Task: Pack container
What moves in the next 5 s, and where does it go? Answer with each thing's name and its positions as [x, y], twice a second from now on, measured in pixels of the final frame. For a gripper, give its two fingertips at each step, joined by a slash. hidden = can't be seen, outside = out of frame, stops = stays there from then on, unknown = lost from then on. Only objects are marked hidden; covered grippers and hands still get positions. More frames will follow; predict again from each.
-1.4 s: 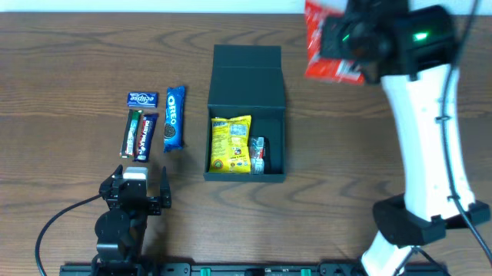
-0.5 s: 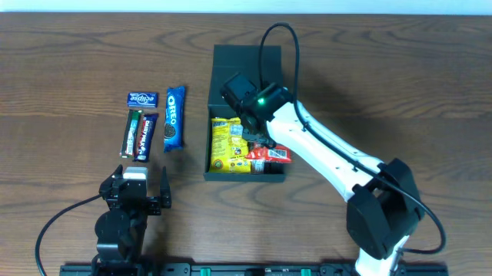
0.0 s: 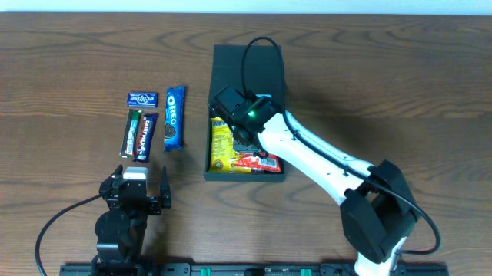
robot's left gripper: [123, 162]/[164, 164] [123, 162]/[164, 164] [123, 162]/[164, 164] [123, 162]/[164, 164] [123, 162]/[164, 164] [123, 162]/[164, 164] [123, 162]/[164, 164] [123, 162]/[164, 164] [116, 148]/[158, 149] [117, 121]/[157, 117] [148, 74]/[183, 73]
robot's right gripper: [259, 142]/[259, 142] [265, 143]/[265, 143] [254, 144]/[283, 144] [259, 135]/[259, 135] [258, 165]/[258, 165] [243, 141]/[248, 140] [245, 76]/[288, 61] [252, 60]/[294, 43] [239, 71]/[276, 50] [246, 59]/[285, 39] [293, 35]/[334, 22]

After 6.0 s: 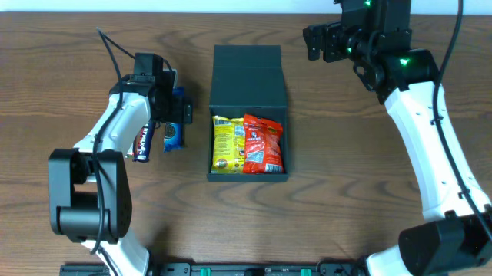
blue Oreo pack: [174, 119] [174, 119] [174, 119] [174, 119] [172, 112] [177, 87] [218, 103] [222, 119] [225, 136] [221, 140] [222, 143]
robot's left gripper: [161, 106]/[193, 108] [162, 111]/[190, 113] [167, 115]/[188, 117] [169, 115]/[185, 117] [170, 117]/[183, 118] [166, 73]/[181, 74] [223, 97]/[237, 99] [227, 120]/[241, 121] [223, 129]/[237, 130] [219, 132]/[233, 134] [221, 138]/[235, 139]
robot's right gripper: [304, 32]/[345, 23] [304, 33]/[345, 24] [304, 33]/[345, 24] [304, 33]/[345, 24] [304, 32]/[345, 24] [313, 27]/[354, 20] [357, 25]/[399, 26] [354, 29]/[395, 31] stops

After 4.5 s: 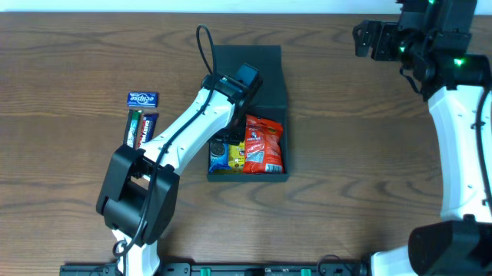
robot's left gripper: [219, 132]/[233, 134] [221, 138]/[235, 139] [221, 126]/[244, 130] [161, 82]/[193, 80] [120, 93]/[151, 89] [124, 126]/[149, 125] [123, 139]/[148, 135] [115, 116]/[141, 116] [119, 110]/[142, 110] [126, 117]/[145, 117] [131, 118]/[141, 118]
robot's right gripper: [354, 30]/[395, 32] [354, 30]/[395, 32] [354, 30]/[395, 32] [354, 33]/[394, 35] [351, 41]/[391, 44] stops

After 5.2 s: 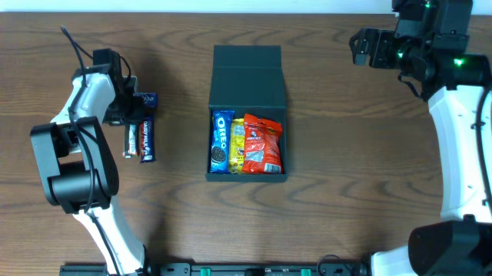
green snack bar: [131, 133] [141, 92] [231, 108] [238, 138] stops
robot's left gripper: [130, 116]/[139, 116] [124, 70]/[133, 69] [237, 82]/[246, 82] [242, 118]/[251, 119] [238, 122]/[247, 122] [231, 119]/[248, 119] [151, 83]/[175, 79] [133, 134]/[158, 130] [136, 122]/[162, 117] [142, 124]/[166, 121] [137, 121]/[159, 117]
robot's right gripper: [351, 41]/[391, 43] [352, 36]/[392, 38] [360, 35]/[400, 39] [360, 36]/[400, 39] [360, 36]/[400, 40] [359, 35]/[399, 39] [359, 35]/[398, 39] [358, 35]/[398, 39] [358, 36]/[397, 40] stops

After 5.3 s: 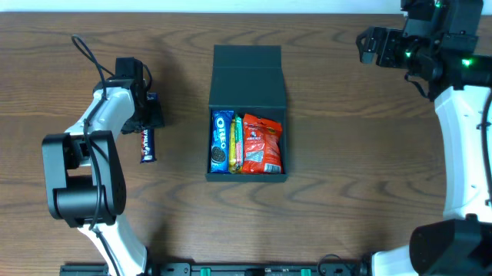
Dairy Milk chocolate bar: [148, 138] [148, 138] [148, 138] [148, 139] [148, 144] [155, 108] [200, 124] [245, 141] [249, 142] [245, 141] [242, 139]
robot's left gripper: [140, 120]/[160, 117] [142, 120]/[160, 117] [143, 121]/[159, 119] [145, 121]/[157, 120] [147, 128]/[156, 127] [156, 84]/[165, 83] [249, 94]/[258, 95] [257, 119]/[266, 117] [251, 125]/[259, 124] [245, 120]/[256, 119] [244, 100]/[267, 101]
robot's right gripper: [358, 39]/[397, 43] [358, 39]/[397, 43] [357, 40]/[396, 44] [357, 41]/[396, 45] [357, 41]/[396, 45] [360, 35]/[399, 39] [383, 34]/[422, 42] [384, 34]/[423, 42] [383, 35]/[421, 43] stops

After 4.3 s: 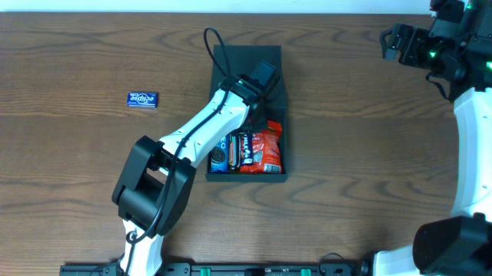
robot's left gripper: [248, 121]/[257, 120] [241, 117]/[263, 117] [209, 65]/[238, 65] [117, 65]/[142, 57] [128, 86]/[152, 79] [126, 83]/[157, 84] [132, 89]/[163, 94] [128, 91]/[159, 95] [129, 89]/[160, 92] [131, 92]/[162, 95] [135, 92]/[160, 95]

